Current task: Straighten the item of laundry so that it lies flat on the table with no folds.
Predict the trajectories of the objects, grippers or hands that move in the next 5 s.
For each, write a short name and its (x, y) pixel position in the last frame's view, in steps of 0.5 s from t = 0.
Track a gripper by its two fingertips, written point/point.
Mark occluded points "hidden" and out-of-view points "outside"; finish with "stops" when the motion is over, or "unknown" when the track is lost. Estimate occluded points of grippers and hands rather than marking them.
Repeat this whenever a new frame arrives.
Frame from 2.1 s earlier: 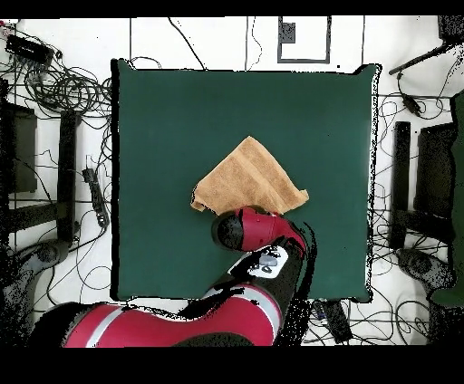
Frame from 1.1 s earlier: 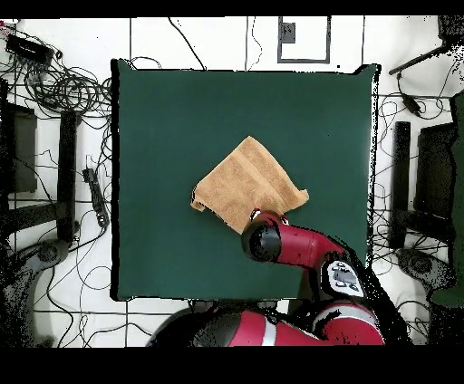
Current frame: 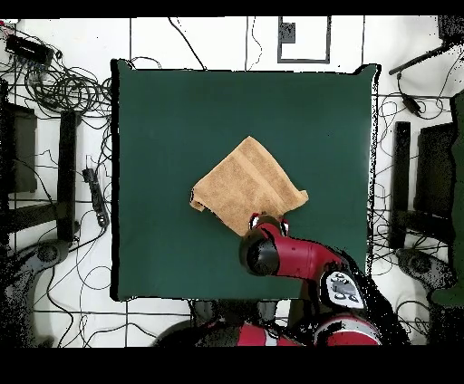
gripper: (265, 214)/(279, 217) (270, 217)/(284, 221) (254, 217)/(268, 220) (227, 217)/(240, 218) (226, 215)/(240, 216) stops

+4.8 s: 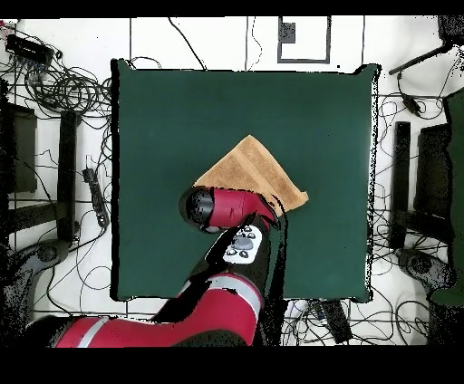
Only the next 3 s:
tan towel: (246, 186) (246, 186) (246, 186) (246, 186) (246, 184) (243, 175) (239, 165)
gripper: (227, 211)/(240, 214) (227, 211)/(240, 214) (227, 211)/(240, 213) (227, 210)/(240, 212) (227, 209)/(239, 212) (220, 193)/(232, 198) (211, 163)/(223, 169)

